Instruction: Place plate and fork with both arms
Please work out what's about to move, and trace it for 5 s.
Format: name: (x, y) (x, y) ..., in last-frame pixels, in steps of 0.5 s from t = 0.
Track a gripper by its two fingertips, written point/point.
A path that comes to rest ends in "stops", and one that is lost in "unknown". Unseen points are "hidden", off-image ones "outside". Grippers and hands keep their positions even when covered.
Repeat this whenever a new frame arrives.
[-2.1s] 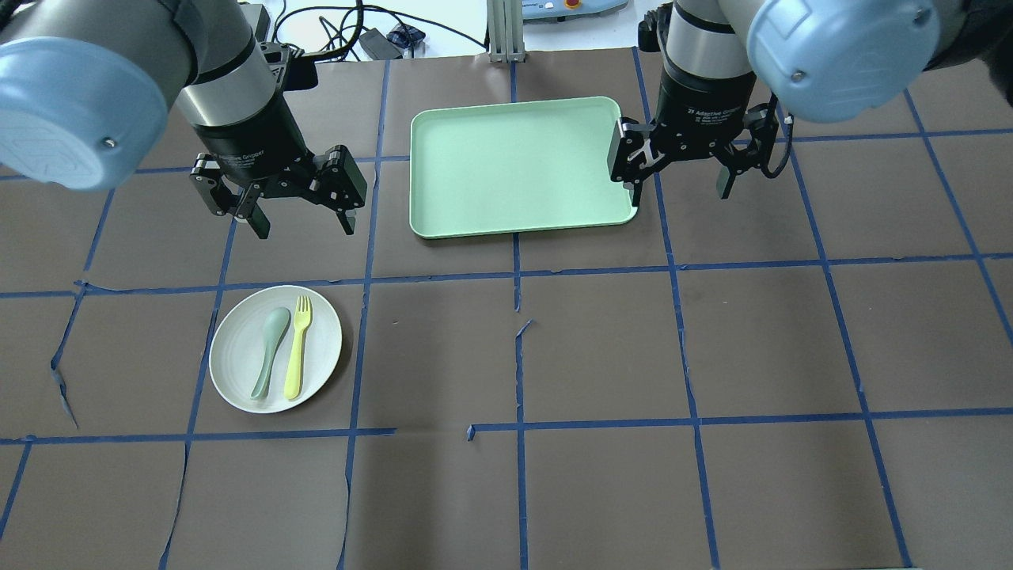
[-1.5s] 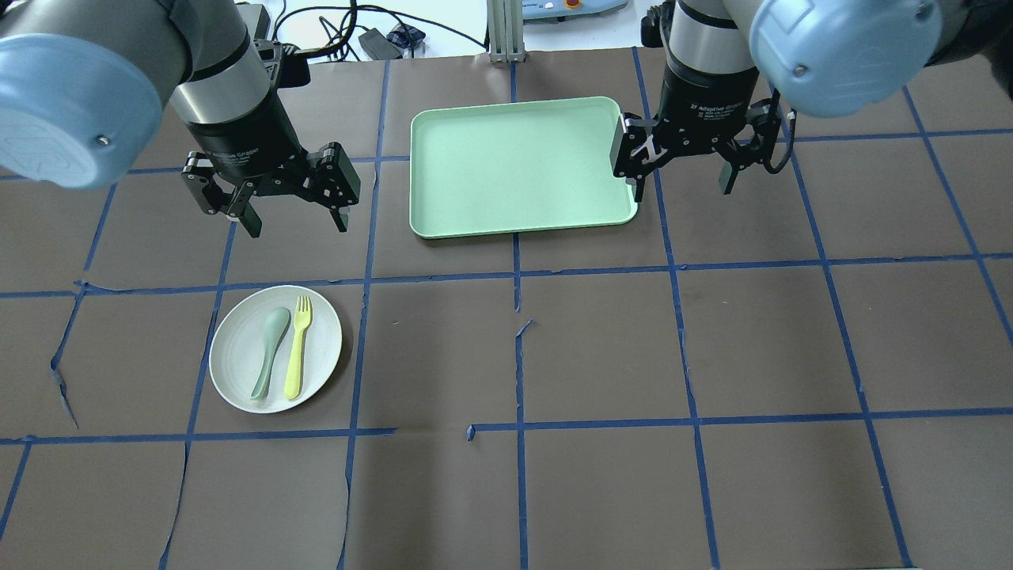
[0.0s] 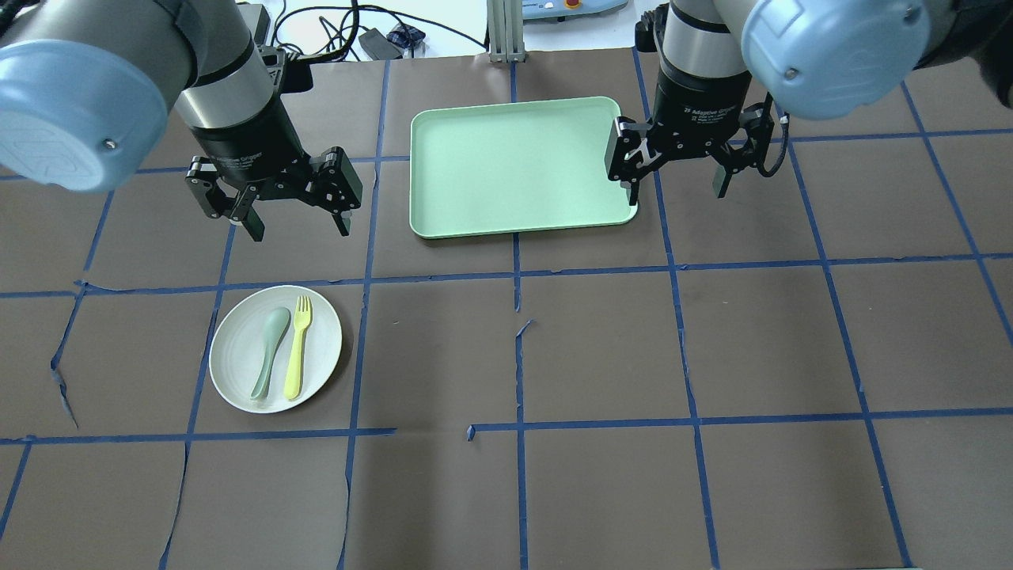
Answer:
white round plate: (275, 348) (275, 348) (275, 348) (275, 348) (275, 348) (275, 348) (275, 348) (273, 347) (261, 308) (306, 228) (410, 165)
yellow fork: (298, 347) (298, 347) (298, 347) (298, 347) (298, 347) (298, 347) (298, 347) (295, 345) (284, 307) (326, 227) (423, 165)
pale green spoon: (271, 350) (271, 350) (271, 350) (271, 350) (271, 350) (271, 350) (271, 350) (268, 348) (258, 311) (299, 236) (398, 176)
robot's left gripper: (266, 236)/(344, 230) (260, 235)/(338, 229) (226, 232)/(303, 224) (146, 264)/(214, 254) (152, 319)/(210, 314) (179, 349)/(222, 341) (196, 359)/(229, 353) (215, 359)/(219, 358) (198, 329)/(200, 329) (232, 251)/(234, 250) (358, 181)/(360, 180)
robot's right gripper: (635, 199)/(714, 192) (632, 200)/(711, 194) (627, 204)/(706, 198) (621, 209)/(700, 201) stops

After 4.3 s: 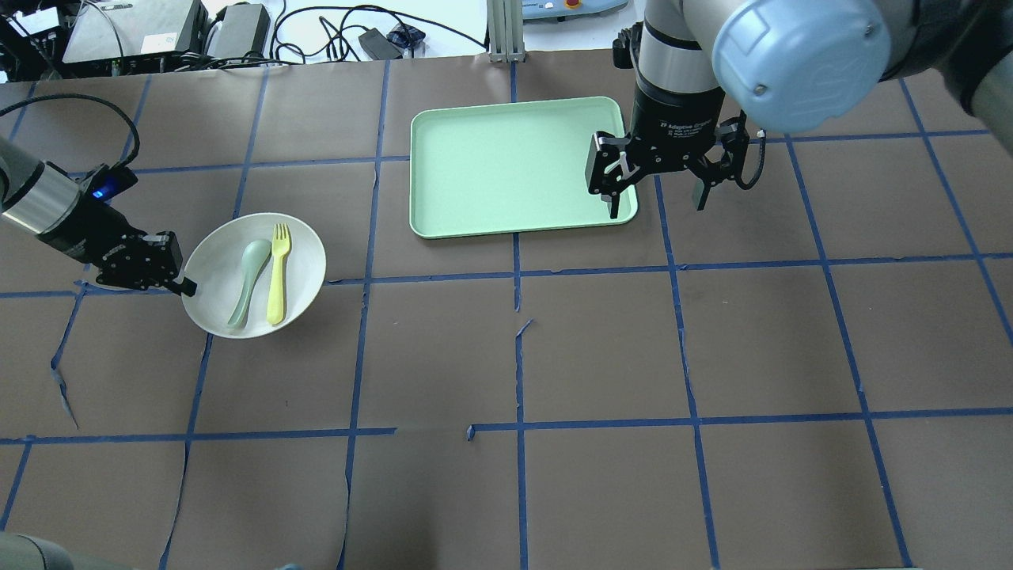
white round plate: (253, 275) (361, 187) (457, 146) (488, 154) (519, 162) stops
yellow fork: (277, 274) (378, 186) (468, 146) (498, 154) (528, 162) stops
pale green spoon: (250, 280) (351, 197) (444, 157) (476, 165) (507, 172) stops
robot's left gripper: (194, 295)/(196, 294) (303, 207)/(305, 206) (402, 168)/(404, 167) (452, 172)/(454, 171) (467, 182)/(468, 181) (453, 187)/(480, 172) (408, 189)/(457, 165) (306, 195)/(369, 187) (281, 202)/(351, 194) (283, 214)/(354, 204) (287, 220)/(356, 210)
robot's right gripper: (616, 212)/(694, 205) (617, 212)/(694, 205) (617, 213)/(695, 206) (617, 214)/(695, 207) (617, 213)/(694, 206) (612, 203)/(688, 195) (586, 144)/(652, 138) (558, 142)/(612, 139) (545, 162)/(581, 159) (538, 160)/(562, 157) (533, 160)/(557, 156)

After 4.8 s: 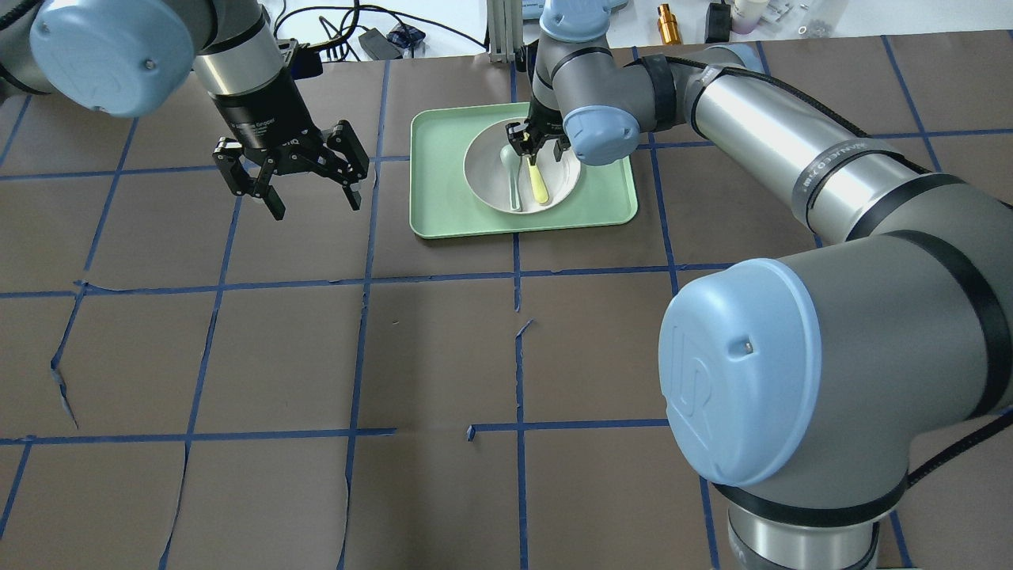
yellow fork: (532, 165) (532, 165) (535, 165) (537, 164) (539, 151) (557, 134) (589, 139) (600, 146) (600, 152) stops
robot's left gripper: (285, 216)/(355, 207) (289, 228)/(358, 219) (290, 231)/(359, 221) (292, 231)/(361, 222) (293, 232)/(362, 222) (293, 231)/(361, 221) (295, 232)/(364, 222) (297, 233)/(366, 223) (297, 233)/(365, 222) (298, 206)/(365, 195) (301, 190)/(370, 178)
robot's right gripper: (535, 158)/(558, 155) (528, 166)/(552, 163) (529, 173)/(551, 170) (535, 172)/(544, 171) (535, 161)/(545, 160) (552, 141)/(562, 140) (596, 145)/(606, 144) (598, 157)/(608, 156) (594, 159)/(623, 158) (621, 162)/(682, 156) (653, 157)/(729, 149)

